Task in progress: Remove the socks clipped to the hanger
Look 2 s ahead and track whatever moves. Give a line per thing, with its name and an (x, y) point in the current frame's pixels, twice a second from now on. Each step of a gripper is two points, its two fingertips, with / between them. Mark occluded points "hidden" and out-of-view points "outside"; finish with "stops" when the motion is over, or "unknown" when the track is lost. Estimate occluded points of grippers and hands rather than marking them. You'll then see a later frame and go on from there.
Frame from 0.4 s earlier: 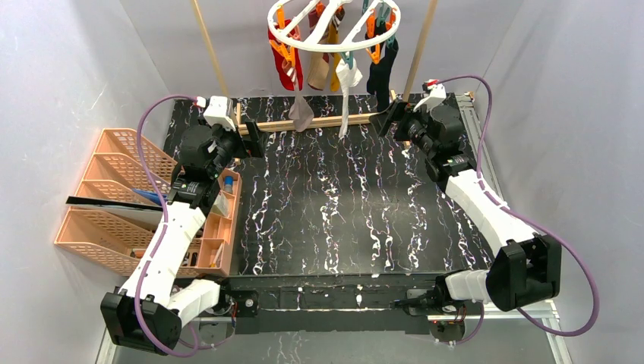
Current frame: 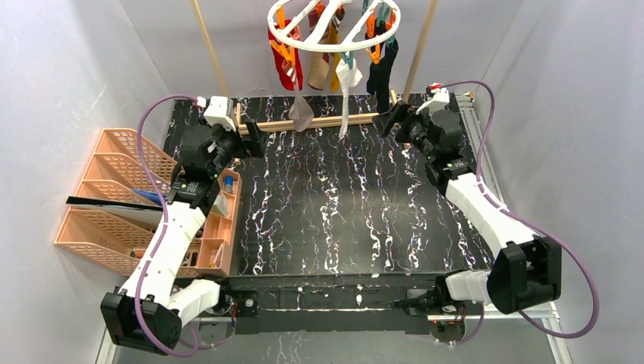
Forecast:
robot's left gripper: (237, 129)/(268, 132) (307, 137)/(332, 153) (315, 132)/(342, 143) (327, 118)/(355, 129) (336, 114)/(356, 121)

